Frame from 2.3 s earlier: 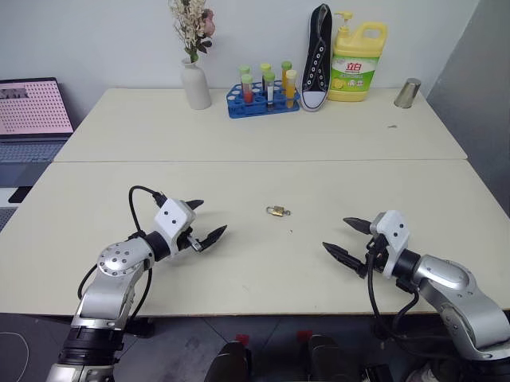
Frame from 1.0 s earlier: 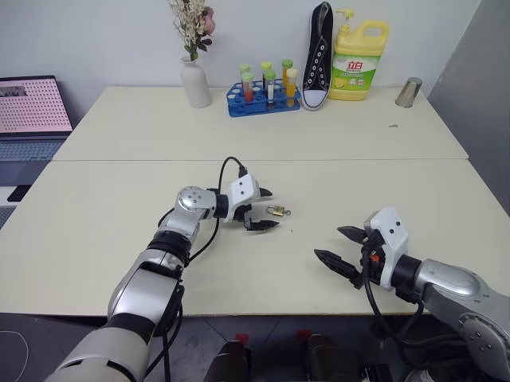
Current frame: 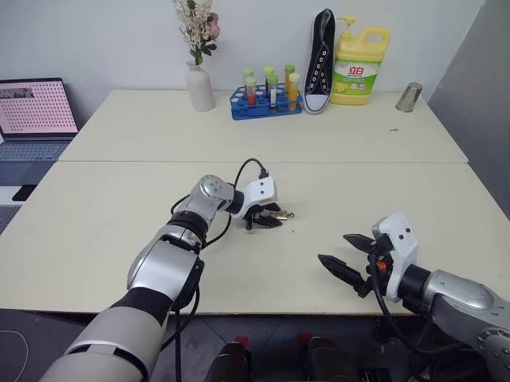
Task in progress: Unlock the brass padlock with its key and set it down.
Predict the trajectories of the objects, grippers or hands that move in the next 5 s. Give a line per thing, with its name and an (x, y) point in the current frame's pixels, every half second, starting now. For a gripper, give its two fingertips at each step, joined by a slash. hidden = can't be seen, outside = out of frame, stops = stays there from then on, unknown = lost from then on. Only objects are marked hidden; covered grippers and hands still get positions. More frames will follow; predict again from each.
brass padlock: (280, 215) (270, 226) (257, 236) (247, 244) (252, 243) (254, 242) (260, 237) (262, 232) stops
small key: (290, 215) (281, 225) (269, 235) (259, 241) (264, 241) (266, 240) (272, 237) (274, 233) stops
left gripper: (281, 210)/(283, 224) (271, 221)/(272, 231) (257, 230)/(259, 245) (245, 238)/(248, 258) (255, 236)/(257, 256) (260, 237)/(262, 250) (268, 231)/(267, 243) (270, 226)/(268, 236) stops
right gripper: (343, 236)/(318, 255) (339, 236)/(315, 256) (333, 235)/(309, 256) (327, 233)/(304, 256) (324, 239)/(302, 262) (323, 241)/(301, 265) (314, 235)/(295, 264) (294, 228)/(279, 257) (280, 226)/(267, 253) (277, 231)/(269, 244) (282, 232)/(276, 244)

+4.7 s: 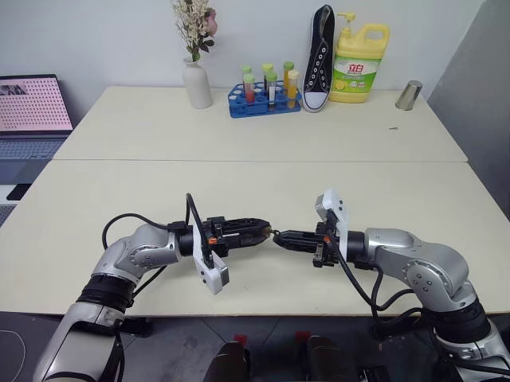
brass padlock: (262, 231) (261, 233) (263, 234) (265, 232) (267, 232) (265, 228) (266, 233) (267, 231) (266, 230) (270, 226) (274, 223)
left gripper: (270, 224)/(269, 234) (269, 227)/(269, 236) (271, 228)/(269, 237) (272, 226)/(271, 236) (275, 226)/(274, 236) (273, 221)/(272, 231) (274, 227)/(272, 237) (275, 225)/(272, 235) (274, 224)/(272, 235) (265, 215)/(268, 237) (257, 206)/(265, 240)
right gripper: (277, 234)/(273, 239) (284, 231)/(278, 248) (277, 226)/(270, 241) (275, 232)/(273, 234) (277, 232)/(277, 234) (275, 228)/(274, 229) (282, 217)/(273, 230) (275, 216)/(266, 233) (272, 224)/(269, 233) (275, 222)/(273, 230) (278, 221)/(277, 227)

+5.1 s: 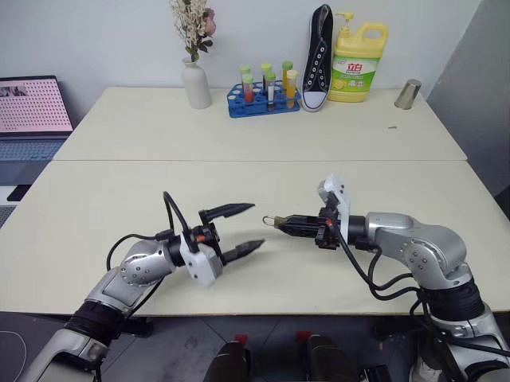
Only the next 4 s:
brass padlock: (275, 222) (277, 227) (274, 228) (275, 229) (278, 229) (278, 230) (277, 232) (277, 235) (281, 231)
left gripper: (255, 205)/(265, 240) (267, 209)/(269, 212) (276, 222)/(277, 225) (273, 231)/(275, 235) (273, 226)/(275, 229) (265, 228)/(267, 232) (252, 233)/(254, 244) (241, 236)/(248, 279) (238, 232)/(251, 271)
right gripper: (278, 220)/(277, 226) (282, 224)/(280, 231) (281, 226)/(278, 232) (282, 226)/(279, 233) (283, 227)/(280, 234) (283, 229)/(280, 236) (283, 232)/(279, 239) (283, 233)/(278, 240) (288, 226)/(280, 236)

